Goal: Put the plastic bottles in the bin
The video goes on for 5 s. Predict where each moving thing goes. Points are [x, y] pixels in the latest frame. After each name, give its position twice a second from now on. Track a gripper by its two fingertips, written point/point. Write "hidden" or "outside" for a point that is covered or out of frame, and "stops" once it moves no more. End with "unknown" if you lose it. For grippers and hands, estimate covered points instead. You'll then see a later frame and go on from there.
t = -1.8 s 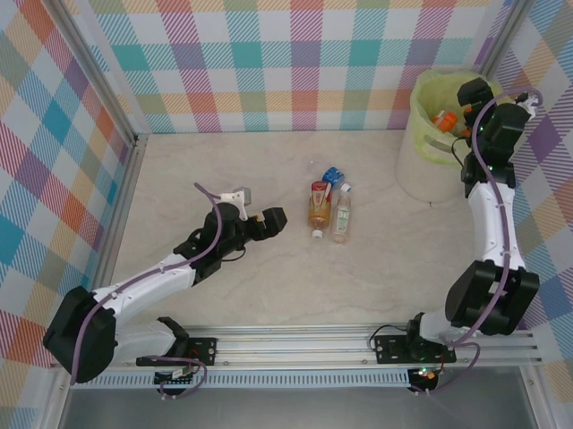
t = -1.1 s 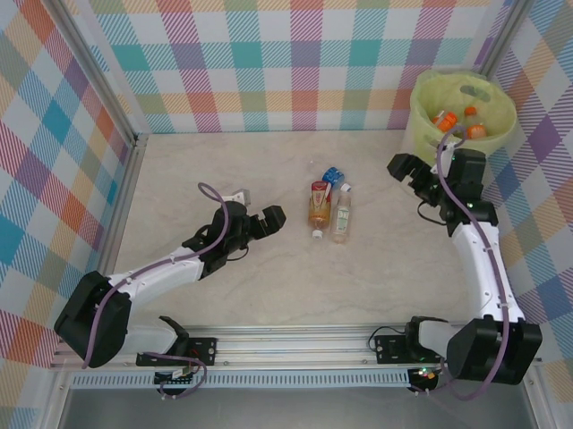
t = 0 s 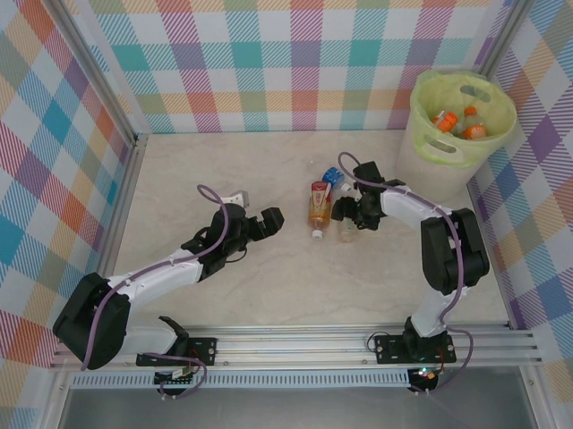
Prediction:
clear bottle with white and green label: [345, 215] [352, 215] [359, 215] [366, 202] [378, 153] [428, 101] [468, 88] hidden hidden [466, 120] [466, 120]
robot's left gripper: [253, 222]/[278, 213] [253, 222]/[278, 213] [254, 223]/[278, 214] [254, 224]/[279, 215] [255, 224]/[279, 215] [251, 222]/[275, 213] [237, 223]/[261, 214] [248, 224]/[272, 215] [262, 226]/[287, 217] stops
robot's right gripper: [337, 217]/[359, 224] [342, 222]/[363, 224] [350, 225]/[367, 225] [355, 214]/[372, 214] [363, 162]/[381, 161] [425, 101]/[446, 104] [463, 87]/[483, 91] [466, 105]/[499, 110] [428, 93]/[468, 96] [348, 133]/[375, 129] [327, 161]/[349, 161]

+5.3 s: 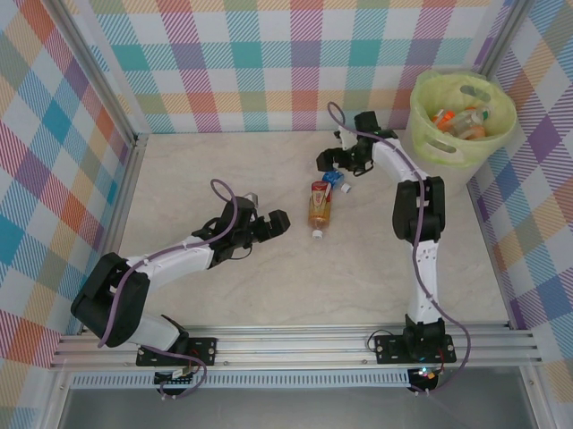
clear bottle with blue label: [328, 174] [328, 174] [338, 169] [344, 173] [359, 155] [411, 119] [451, 91] [454, 91] [442, 100] [437, 104] [437, 104]
robot's left gripper: [261, 230]/[285, 220] [261, 230]/[285, 220] [262, 232]/[286, 223] [265, 235]/[289, 226] [265, 231]/[290, 223] [266, 229]/[291, 221] [272, 230]/[297, 223] [280, 232]/[308, 228] [292, 233]/[321, 233] [297, 235]/[327, 238] [301, 235]/[325, 239]
robot's right gripper: [319, 168]/[341, 168] [317, 177]/[340, 174] [328, 171]/[346, 170] [333, 176]/[349, 175] [348, 150]/[367, 149] [384, 116]/[405, 117] [450, 75]/[460, 90] [458, 72]/[462, 90] [456, 67]/[466, 97] [451, 80]/[469, 109] [423, 112]/[444, 132]

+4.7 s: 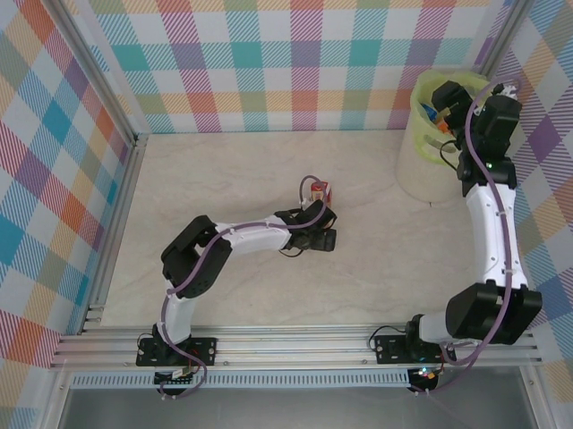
amber bottle with red label: [320, 207] [319, 208] [319, 208] [323, 206] [331, 201] [339, 197] [341, 191] [369, 157] [427, 112] [477, 97] [462, 105]
robot's left gripper: [299, 235]/[327, 240] [303, 235]/[323, 239] [312, 238]/[320, 239] [309, 237]/[317, 239] [319, 229]/[326, 232] [326, 229]/[333, 233] [320, 227]/[340, 237] [292, 210]/[318, 220] [269, 216]/[296, 221] [266, 216]/[292, 220] [248, 217]/[277, 214]
robot's right gripper: [445, 89]/[465, 114] [401, 124]/[422, 140] [377, 164]/[398, 176] [367, 169]/[387, 181] [339, 180]/[355, 193] [324, 185]/[342, 197] [329, 184]/[341, 190] [351, 146]/[364, 153] [430, 84]/[440, 96] [487, 78]/[496, 95] [469, 84]/[490, 107]

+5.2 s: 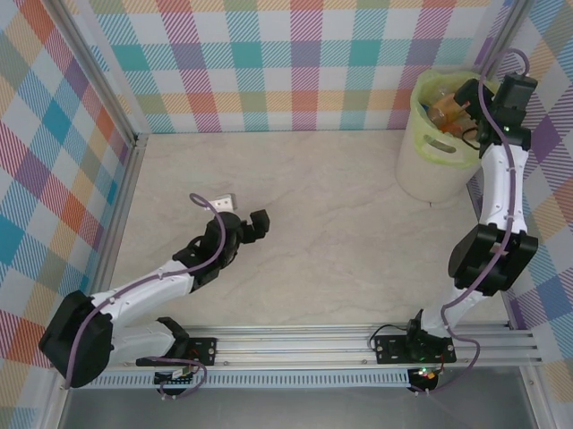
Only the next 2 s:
robot's left gripper: [230, 218]/[260, 212] [150, 227]/[181, 211] [167, 226]/[198, 219] [175, 218]/[205, 212] [174, 217]/[204, 212]
robot's right gripper: [469, 91]/[495, 114] [456, 145]/[487, 164] [412, 221]/[437, 237] [393, 210]/[420, 218] [379, 214]/[409, 215]

